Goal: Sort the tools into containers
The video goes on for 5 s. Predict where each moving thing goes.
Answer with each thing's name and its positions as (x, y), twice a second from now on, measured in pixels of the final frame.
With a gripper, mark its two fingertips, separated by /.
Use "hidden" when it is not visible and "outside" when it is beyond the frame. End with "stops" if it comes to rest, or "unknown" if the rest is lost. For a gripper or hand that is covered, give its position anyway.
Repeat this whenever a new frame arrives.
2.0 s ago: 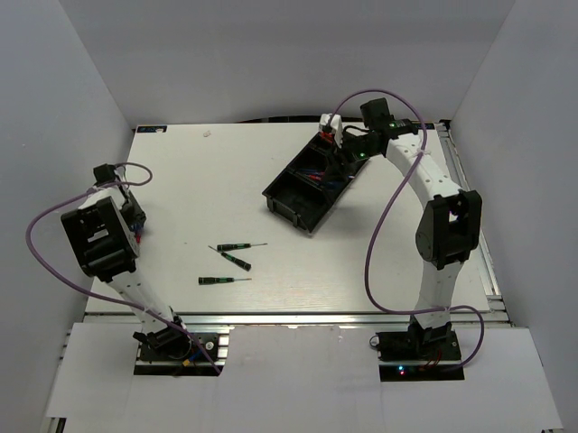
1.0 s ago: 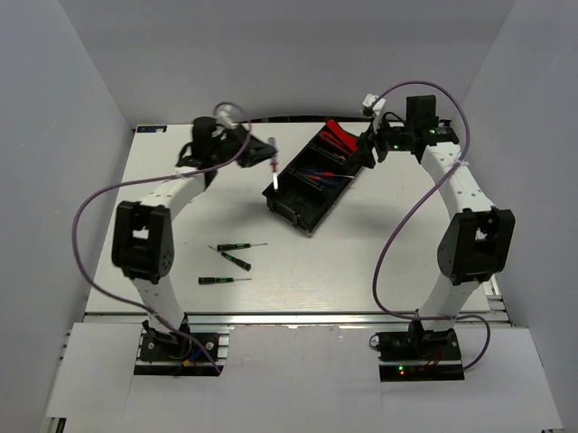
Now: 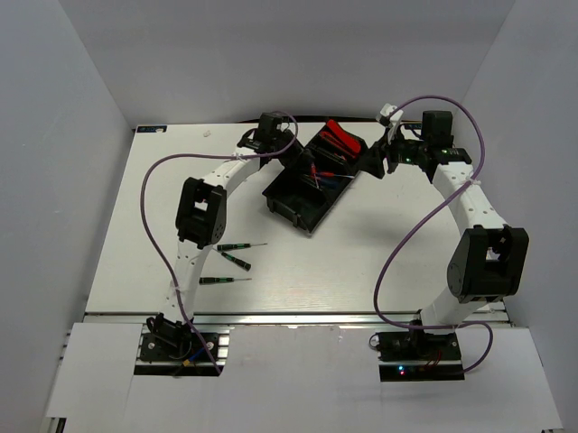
red and blue screwdriver: (313, 170) (326, 169) (326, 169) (326, 169) (326, 169) (326, 169) (326, 169) hidden hidden hidden hidden
green and black screwdriver: (242, 245) (242, 245) (242, 245) (242, 245) (242, 245) (240, 243) (238, 223) hidden hidden hidden (303, 203)
green and black screwdriver: (224, 281) (224, 281) (224, 281) (224, 281) (224, 281) (224, 281) (224, 281) (224, 281) (224, 281) (225, 281) (230, 269)
robot's left gripper: (310, 162)/(314, 158) (309, 156)/(320, 146) (249, 158)/(266, 149) (184, 215)/(208, 201) (181, 248)/(202, 229) (195, 278)/(204, 251) (209, 286)/(213, 263) (217, 285)/(221, 264) (218, 289)/(223, 271) (219, 291)/(223, 277) (223, 283)/(224, 281)
robot's right gripper: (357, 165)/(366, 152) (354, 170)/(363, 156) (298, 232)/(292, 212) (255, 258)/(247, 239) (243, 254)/(238, 237) (237, 245)/(236, 242) (235, 223)/(235, 220) (286, 186)/(288, 183) (296, 196)/(302, 190) (292, 194)/(300, 175) (292, 197)/(299, 176)

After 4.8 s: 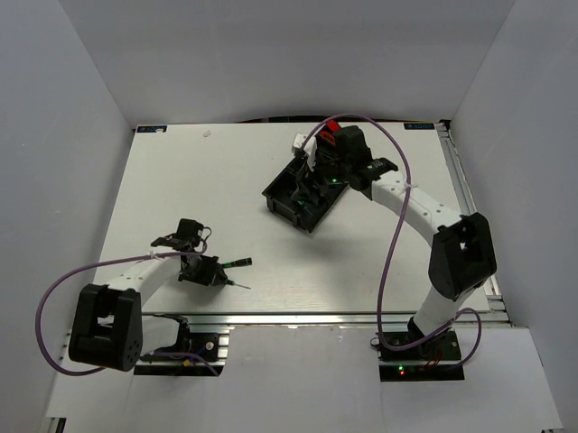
green and black screwdriver: (228, 264) (228, 264) (228, 264) (228, 264) (228, 264) (228, 264) (228, 264) (230, 266) (243, 244) (275, 192) (294, 190)
green and black screwdriver: (226, 281) (237, 247) (271, 202) (283, 200) (291, 202) stops
robot's left gripper: (224, 281)/(225, 279) (222, 267)/(223, 264) (276, 198)/(277, 196) (291, 195)/(296, 189) (287, 186)/(295, 178) (208, 188)/(227, 176) (186, 205)/(209, 192) (180, 208)/(205, 195) (182, 202)/(206, 188) (202, 207)/(223, 192) (209, 211)/(228, 195)
robot's right gripper: (291, 197)/(298, 176) (296, 195)/(302, 174) (312, 185)/(319, 164) (319, 190)/(328, 170) (312, 205)/(315, 183) (268, 267)/(259, 244) (244, 267)/(238, 246) (243, 264)/(241, 257) (255, 254)/(254, 250) (306, 190)/(307, 186) (310, 197)/(312, 193)

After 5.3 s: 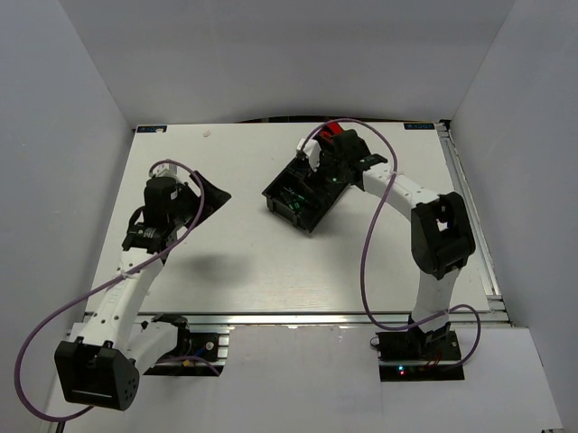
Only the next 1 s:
robot's left gripper: (210, 210)/(229, 195) (215, 184)/(235, 174) (218, 173)/(238, 166)
robot's right gripper: (306, 197)/(316, 177) (330, 152)/(349, 135) (355, 149)/(382, 136)

